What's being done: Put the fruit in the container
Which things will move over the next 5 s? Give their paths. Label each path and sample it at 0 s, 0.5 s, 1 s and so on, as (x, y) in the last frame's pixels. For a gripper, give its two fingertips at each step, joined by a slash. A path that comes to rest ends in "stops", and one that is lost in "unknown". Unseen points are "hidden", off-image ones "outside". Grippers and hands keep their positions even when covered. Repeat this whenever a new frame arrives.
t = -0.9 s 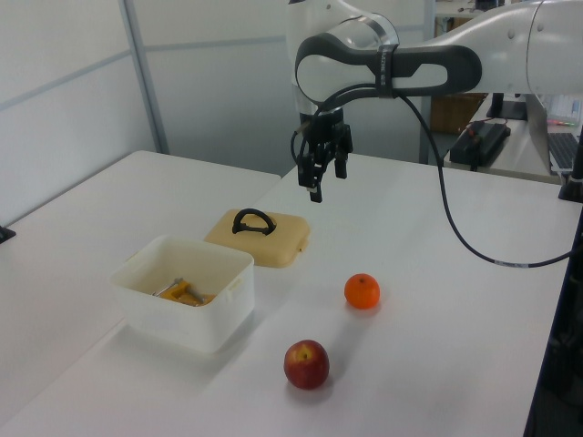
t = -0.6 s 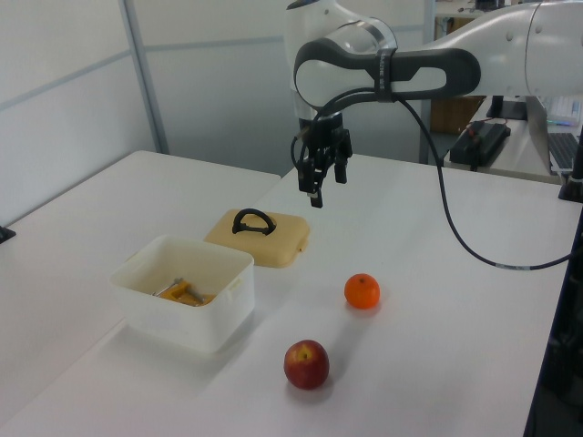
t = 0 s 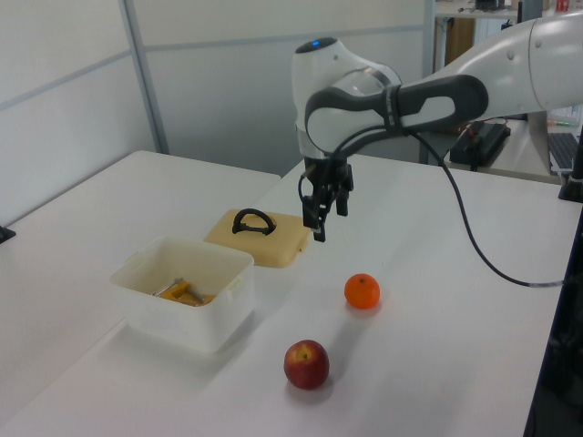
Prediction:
orange: (363, 291) (363, 291) (363, 291) (364, 290) (362, 283) (318, 235) (257, 232) (227, 272) (227, 292) stops
gripper: (341, 216)/(320, 240) (350, 246)/(329, 272) (361, 257)/(343, 285) (370, 265)/(354, 295) (374, 275)/(359, 303) (333, 226)/(309, 243) (271, 226)/(238, 235) (245, 251)/(205, 260) (253, 252)/(214, 272) (292, 309)/(263, 344) (311, 338)/(287, 377)

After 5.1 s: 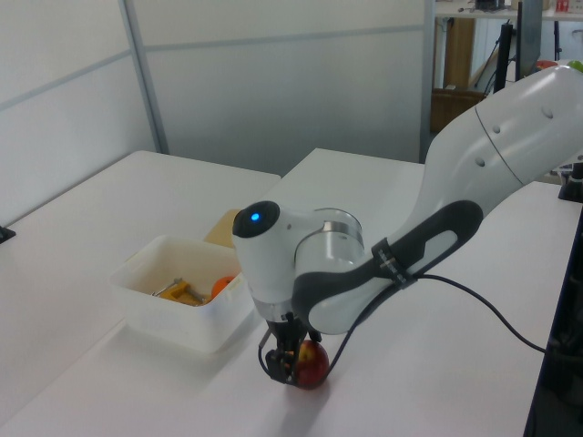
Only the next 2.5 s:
red apple: (307, 365) (307, 363) (256, 281) (224, 249) (179, 300) (173, 307)
gripper: (314, 341)/(291, 380) (322, 349)/(300, 385) (274, 275)/(241, 299) (244, 249)/(204, 258) (238, 245)/(195, 253) (278, 249)/(245, 274)

